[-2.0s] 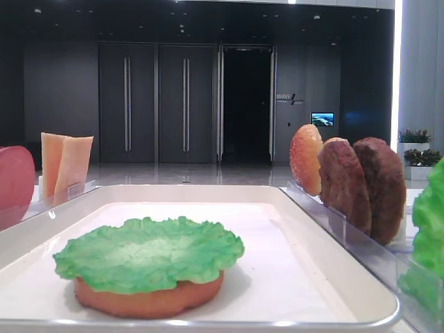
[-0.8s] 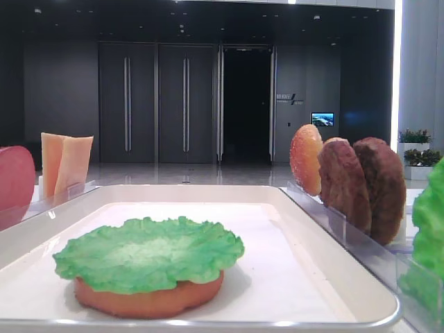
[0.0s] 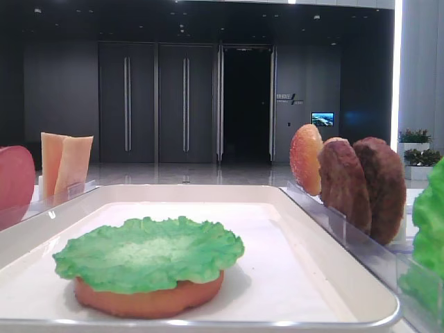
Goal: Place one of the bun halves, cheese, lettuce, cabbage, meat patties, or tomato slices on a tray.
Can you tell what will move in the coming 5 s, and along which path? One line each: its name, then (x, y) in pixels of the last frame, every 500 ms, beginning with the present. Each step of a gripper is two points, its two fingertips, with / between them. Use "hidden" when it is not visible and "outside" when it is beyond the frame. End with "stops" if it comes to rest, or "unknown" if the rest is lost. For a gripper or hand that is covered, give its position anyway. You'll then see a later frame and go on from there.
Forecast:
robot's left gripper: outside outside outside outside outside outside outside outside outside/(35, 143) outside/(34, 164) (3, 164)/(56, 168)

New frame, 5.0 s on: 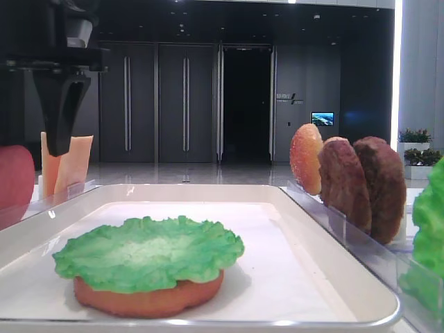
red tomato slice: (8, 190) (9, 190) (9, 190) (12, 188) (15, 162) (43, 97) (47, 94) (110, 86) (136, 139) (168, 157) (175, 175)
robot's left gripper: (4, 164)/(57, 167) outside/(52, 190) (3, 188)/(28, 192) (6, 188)/(12, 190) (9, 150)/(16, 150) (37, 85)/(45, 84) (29, 88)/(38, 84) (108, 69)/(115, 62) (126, 140)/(133, 134) (171, 145)/(177, 138) (174, 175)/(180, 169)

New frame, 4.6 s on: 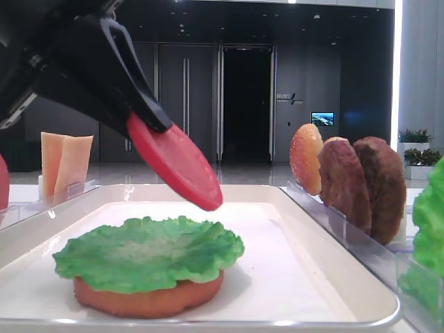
red tomato slice: (174, 160) (175, 178) (176, 196) (175, 214) (165, 229) (155, 243) stops
robot's left gripper: (173, 154)/(180, 148) (173, 182)/(180, 175) (173, 192)/(180, 185) (172, 207)/(179, 201) (159, 219)/(184, 196) (94, 256)/(148, 221) (87, 212)/(139, 179) (20, 155)/(70, 137) outside outside outside

